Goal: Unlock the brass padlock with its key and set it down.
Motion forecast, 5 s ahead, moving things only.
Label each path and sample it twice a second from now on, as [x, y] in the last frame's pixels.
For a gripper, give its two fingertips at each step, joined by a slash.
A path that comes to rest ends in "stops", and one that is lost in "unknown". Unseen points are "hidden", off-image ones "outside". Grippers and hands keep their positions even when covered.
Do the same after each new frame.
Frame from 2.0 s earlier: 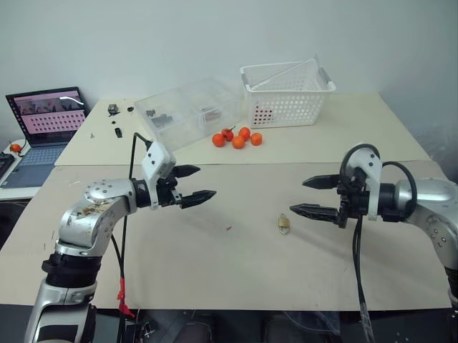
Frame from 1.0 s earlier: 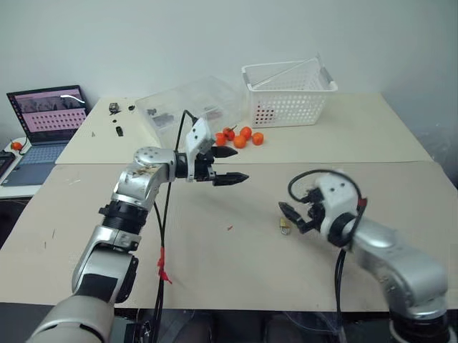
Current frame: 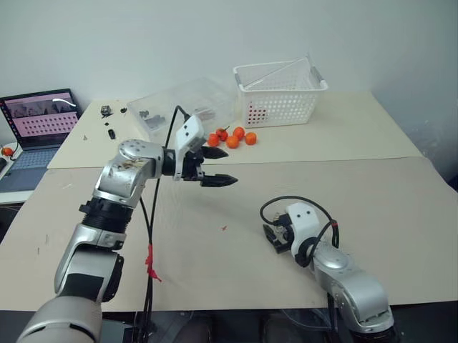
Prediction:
brass padlock: [279, 224] [277, 224] [273, 220] [269, 215] [269, 204] [264, 204] [268, 197] [268, 196] [269, 194] [271, 190] [271, 189]
small silver key: [276, 215] [273, 215] [266, 216] [257, 217] [256, 206] [250, 205] [254, 198] [254, 197] [255, 193] [256, 189] [257, 189]
left gripper: [229, 155]/[238, 180] [225, 154]/[234, 179] [224, 162]/[233, 183] [221, 174]/[228, 188] [231, 205]/[233, 211] [250, 198]/[251, 204] [250, 194]/[252, 200] [252, 188]/[254, 194] [254, 188]/[255, 193] stops
right gripper: [284, 218]/[263, 225] [279, 219]/[270, 226] [274, 215]/[269, 223] [266, 209]/[266, 222] [265, 197]/[266, 211] [260, 196]/[259, 211] [263, 190]/[263, 205] [264, 189]/[263, 204] [264, 185]/[263, 202] [266, 182]/[265, 197] [267, 181]/[265, 196]

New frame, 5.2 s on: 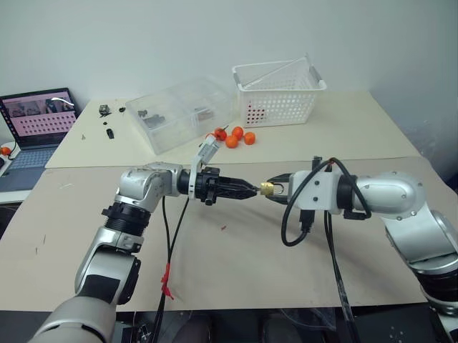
brass padlock: [271, 189] [270, 189] [274, 186] [279, 180] [272, 185] [270, 187] [269, 186] [268, 185] [263, 187] stops
small silver key: [257, 189] [256, 189] [259, 184] [264, 178] [257, 185] [255, 186] [254, 185] [253, 184] hidden hidden hidden
left gripper: [258, 189]/[257, 194] [257, 189]/[256, 192] [260, 184]/[259, 185] [265, 178]/[264, 179] [263, 177]/[259, 181] [262, 182]/[257, 186] [259, 186]/[254, 187] [256, 188]/[253, 187] [259, 190]/[255, 188] stops
right gripper: [267, 181]/[265, 196] [266, 182]/[265, 197] [270, 178]/[268, 193] [275, 172]/[272, 187] [268, 178]/[266, 193] [265, 179]/[263, 195] [264, 178]/[262, 193] [263, 177]/[260, 193] [258, 179]/[256, 195] [253, 181]/[251, 197] [256, 177]/[252, 203]

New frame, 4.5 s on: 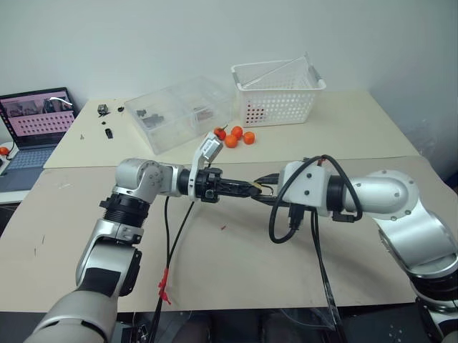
brass padlock: [260, 189] [260, 188] [260, 188] [259, 188] [258, 187] [258, 186] [258, 187] [256, 189] [250, 193] [239, 196] [228, 199]
left gripper: [261, 191]/[258, 189] [262, 190]/[258, 189] [262, 189]/[258, 189] [261, 188]/[258, 188] [260, 188]/[257, 188] [259, 187]/[256, 187] [259, 188]/[256, 187] [258, 189]/[256, 188] [253, 192]/[250, 191] [242, 195]/[239, 195] [231, 199]/[228, 198]
right gripper: [253, 181]/[251, 197] [256, 177]/[252, 203] [259, 174]/[252, 210] [265, 177]/[259, 209] [263, 183]/[259, 200] [260, 189]/[260, 191] [260, 186]/[261, 188] [258, 188]/[259, 190] [259, 189]/[258, 197] [266, 184]/[261, 206] [273, 179]/[265, 216]

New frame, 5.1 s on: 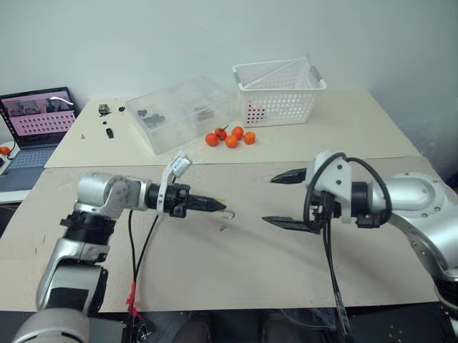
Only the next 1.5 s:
brass padlock: [223, 207] [225, 218] [227, 229] [227, 234]
left gripper: [226, 207]/[223, 206] [230, 215]/[226, 217] [234, 224]/[229, 228] [234, 224]/[227, 232]

